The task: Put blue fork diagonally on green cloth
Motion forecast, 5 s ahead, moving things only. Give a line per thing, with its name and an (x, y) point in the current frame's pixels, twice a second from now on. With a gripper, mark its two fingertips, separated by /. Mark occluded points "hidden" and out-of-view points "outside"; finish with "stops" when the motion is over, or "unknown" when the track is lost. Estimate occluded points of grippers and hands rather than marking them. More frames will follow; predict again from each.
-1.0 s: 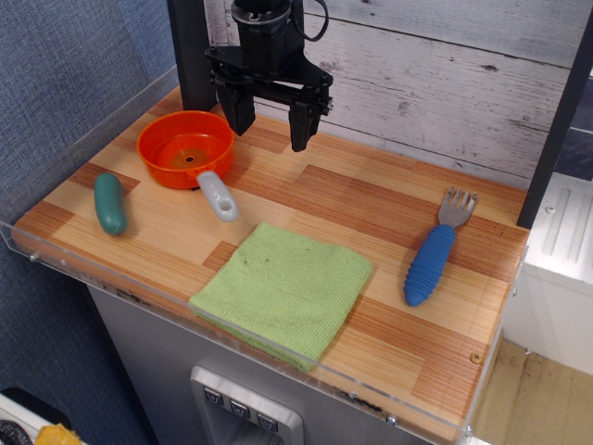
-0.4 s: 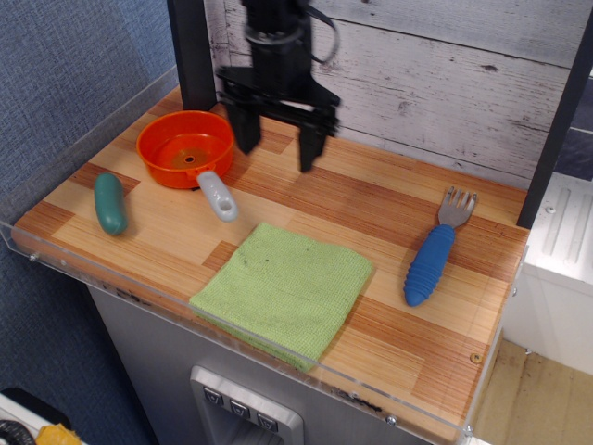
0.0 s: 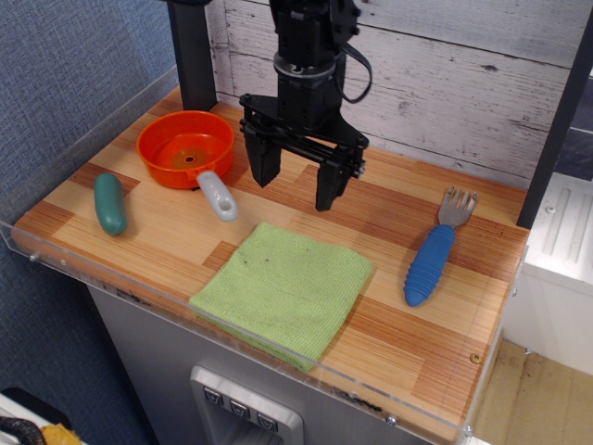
blue-handled fork: (439, 246) (439, 246) (439, 246) (439, 246) (439, 246) (439, 246) (442, 247) (416, 222) (359, 210) (312, 250) (292, 288)
black robot gripper: (263, 186)/(322, 210) (272, 216)/(333, 247) (333, 221)/(396, 258) (370, 236)/(434, 269) (391, 246)/(455, 275) (407, 257)/(456, 282) (418, 261)/(452, 280) (391, 240)/(428, 255) (335, 233)/(374, 245) (291, 274)/(334, 277) (277, 316)/(321, 307)

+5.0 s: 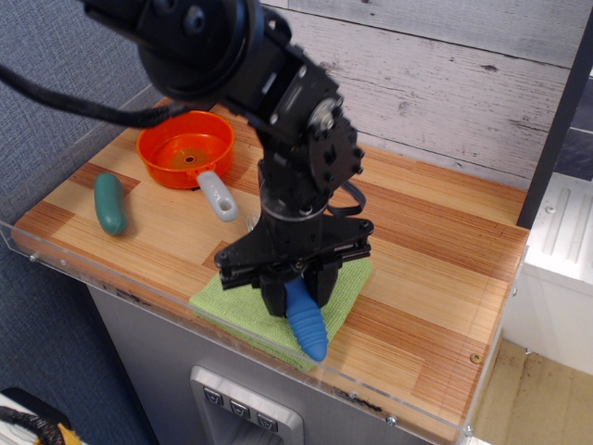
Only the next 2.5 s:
blue-handled fork: (292, 288) (290, 295) (283, 299) stops
black robot gripper: (277, 316)/(321, 307) (274, 321)/(321, 309) (251, 309)/(322, 294) (250, 250)/(331, 251) (234, 197)/(309, 216) (227, 140)/(294, 159)

